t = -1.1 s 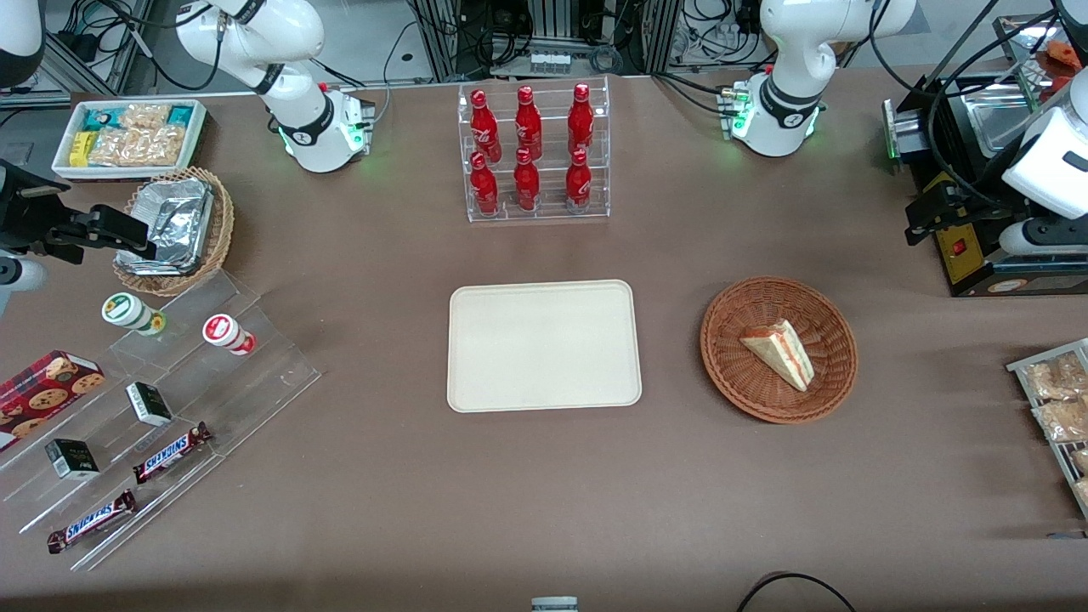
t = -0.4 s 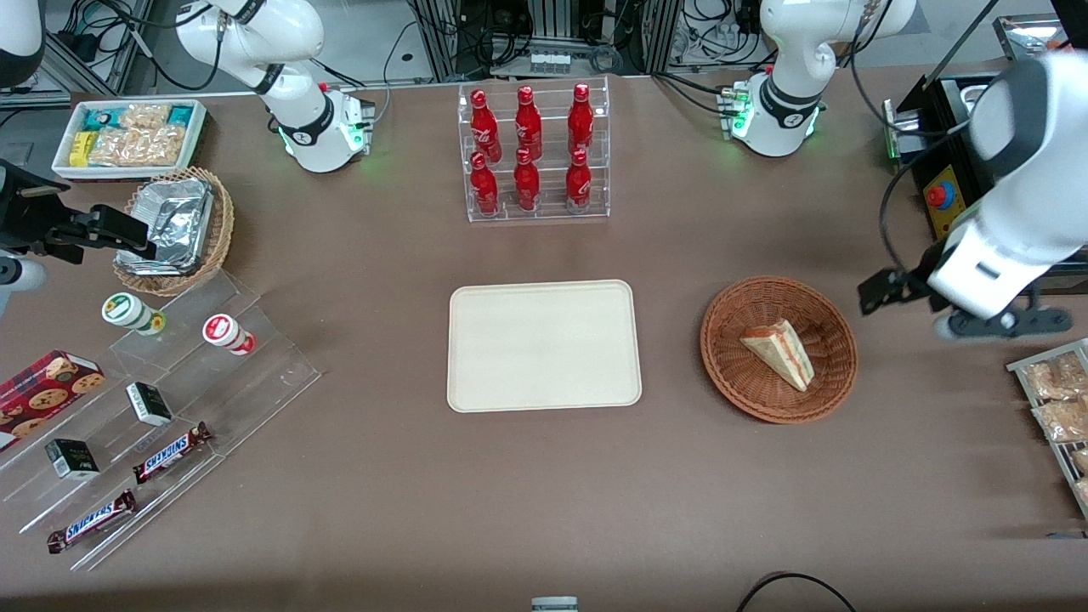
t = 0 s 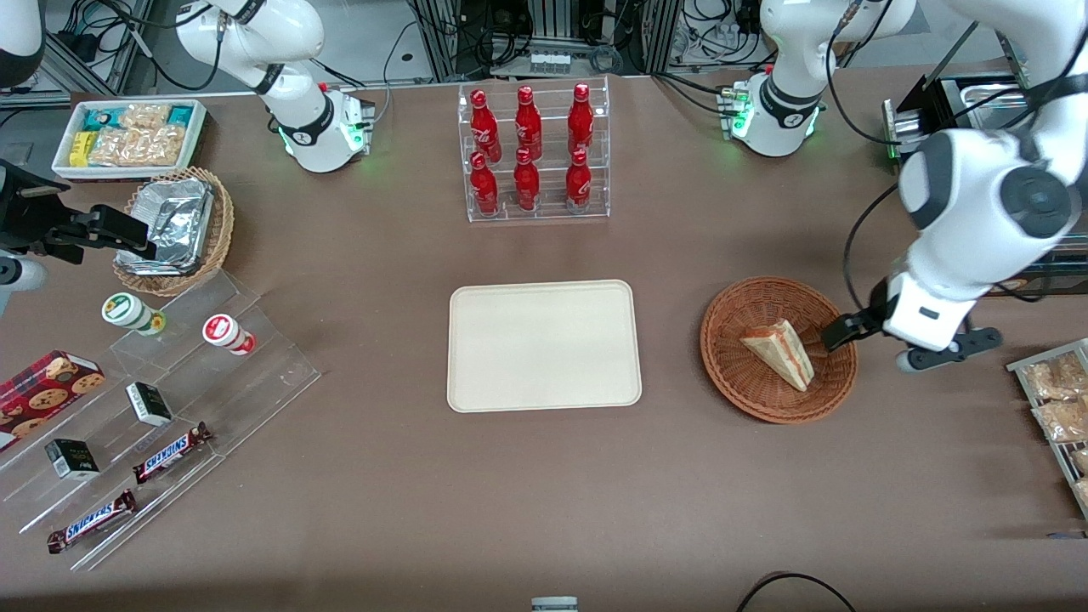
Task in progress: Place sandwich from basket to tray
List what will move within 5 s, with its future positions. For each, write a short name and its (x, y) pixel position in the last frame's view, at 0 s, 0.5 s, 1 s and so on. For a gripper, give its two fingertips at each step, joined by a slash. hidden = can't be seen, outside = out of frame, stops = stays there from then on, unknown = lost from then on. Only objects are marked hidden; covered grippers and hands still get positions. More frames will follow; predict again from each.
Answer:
triangular sandwich: (780, 352) (780, 352) (780, 352) (780, 352) (743, 350) (703, 349) (664, 347) (594, 348) (554, 349) (544, 346) (542, 345)
gripper: (831, 346)/(882, 331) (783, 355)/(821, 330) (765, 356)/(800, 331) (769, 352)/(787, 338) (789, 340)/(799, 332) (761, 333)/(768, 329) (661, 318)/(670, 316) (576, 325)/(584, 325) (545, 329)/(552, 329) (543, 328)/(550, 329) (528, 332)/(554, 334)

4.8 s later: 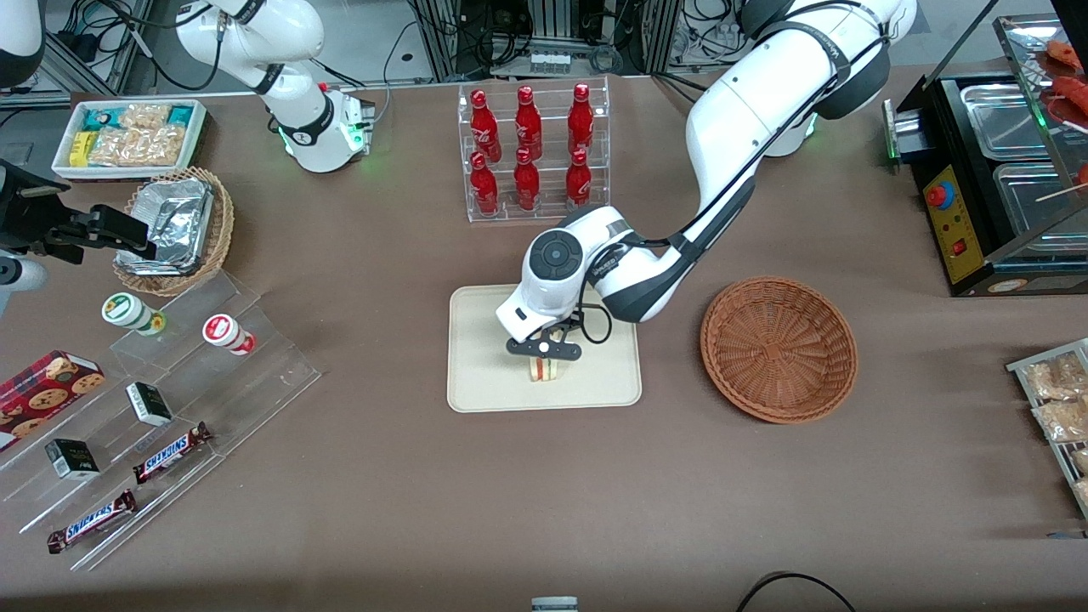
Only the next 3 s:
gripper: (538, 329)/(550, 331) (523, 331)/(569, 332) (604, 336)/(661, 322) (707, 315)/(768, 296) (793, 289)/(860, 277) (897, 263)/(968, 260) (915, 251)/(988, 249)

